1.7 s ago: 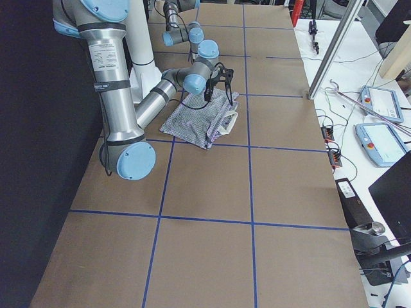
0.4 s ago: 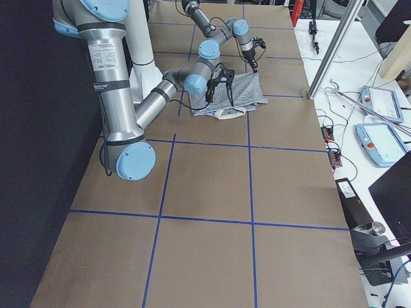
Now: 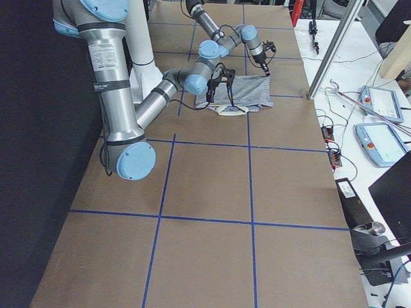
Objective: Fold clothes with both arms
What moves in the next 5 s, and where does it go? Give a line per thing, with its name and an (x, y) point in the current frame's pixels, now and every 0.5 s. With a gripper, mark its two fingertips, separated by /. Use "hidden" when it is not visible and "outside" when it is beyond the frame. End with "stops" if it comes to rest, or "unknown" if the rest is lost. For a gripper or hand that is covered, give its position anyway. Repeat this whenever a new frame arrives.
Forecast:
robot's left gripper: (268, 76)/(268, 76) (272, 72)/(274, 77) (268, 64)/(269, 72) (255, 52)/(255, 59) (247, 45)/(246, 51) (246, 45)/(245, 51) (246, 45)/(245, 52) stops
robot's right gripper: (216, 87)/(212, 102) (218, 88)/(214, 103) (223, 89)/(220, 103) (217, 91)/(217, 102) (209, 95)/(210, 104) (206, 98)/(209, 106) (205, 102)/(208, 109) (207, 105)/(210, 112) (209, 114)/(213, 122) (219, 106)/(224, 114) (231, 96)/(235, 104)

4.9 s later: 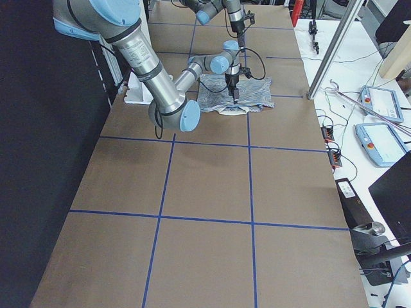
robot's left gripper: (243, 47)/(243, 53) (243, 47)/(243, 53) (243, 47)/(243, 53) (243, 47)/(243, 53) (243, 45)/(242, 51) (242, 39)/(241, 45) (243, 34)/(242, 41) (242, 34)/(241, 40) (242, 34)/(241, 41) (242, 33)/(241, 40) (235, 37)/(236, 43)
robot's right gripper: (230, 97)/(235, 104) (230, 100)/(234, 107) (227, 105)/(232, 112) (228, 114)/(233, 122) (237, 108)/(242, 116) (248, 96)/(254, 103) (244, 100)/(250, 106) (242, 105)/(248, 111) (249, 113)/(257, 119) (262, 115)/(271, 122) (257, 99)/(264, 108)

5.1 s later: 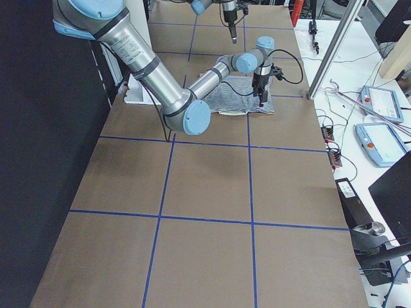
robot's left gripper: (233, 39)/(235, 45) (210, 58)/(216, 64) (204, 68)/(210, 76) (200, 71)/(206, 79) (198, 73)/(204, 80) (201, 76)/(203, 79) (202, 77)/(202, 77) (202, 75)/(202, 75) stops
robot's right gripper: (255, 97)/(261, 107) (235, 92)/(238, 103) (229, 89)/(230, 101) (228, 89)/(229, 101) (228, 89)/(229, 101) (228, 90)/(229, 101) (228, 91)/(229, 102) (224, 88)/(221, 99) (211, 86)/(203, 96) (207, 93)/(196, 99) (208, 93)/(196, 99)

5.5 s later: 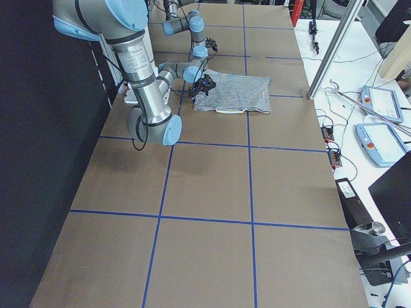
robot's left gripper: (203, 72)/(203, 73) (203, 72)/(203, 73) (203, 72)/(203, 72) (203, 72)/(203, 72) (203, 72)/(203, 72) (197, 70)/(197, 70) (185, 69)/(185, 70) (197, 66)/(197, 66) (205, 69)/(205, 69) (222, 66)/(222, 67) (245, 65)/(248, 67)
robot's right gripper: (206, 96)/(194, 101) (205, 99)/(193, 104) (204, 99)/(193, 104) (201, 101)/(197, 103) (200, 100)/(199, 100) (197, 96)/(197, 96) (188, 94)/(187, 94) (197, 92)/(196, 92) (208, 92)/(208, 92) (226, 91)/(225, 92) (256, 91)/(252, 96)

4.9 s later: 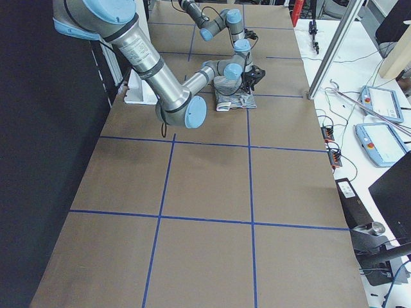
robot's left gripper: (243, 66)/(245, 68) (246, 61)/(253, 66) (248, 53)/(253, 58) (257, 22)/(259, 28) outside/(253, 4) outside outside outside stops
robot's right gripper: (252, 91)/(249, 94) (268, 91)/(260, 101) (271, 91)/(266, 101) (277, 115)/(278, 128) (262, 175)/(269, 195) (233, 197)/(237, 221) (224, 202)/(226, 226) (227, 202)/(228, 226) (225, 205)/(226, 229) (229, 204)/(228, 229) (230, 204)/(229, 228)

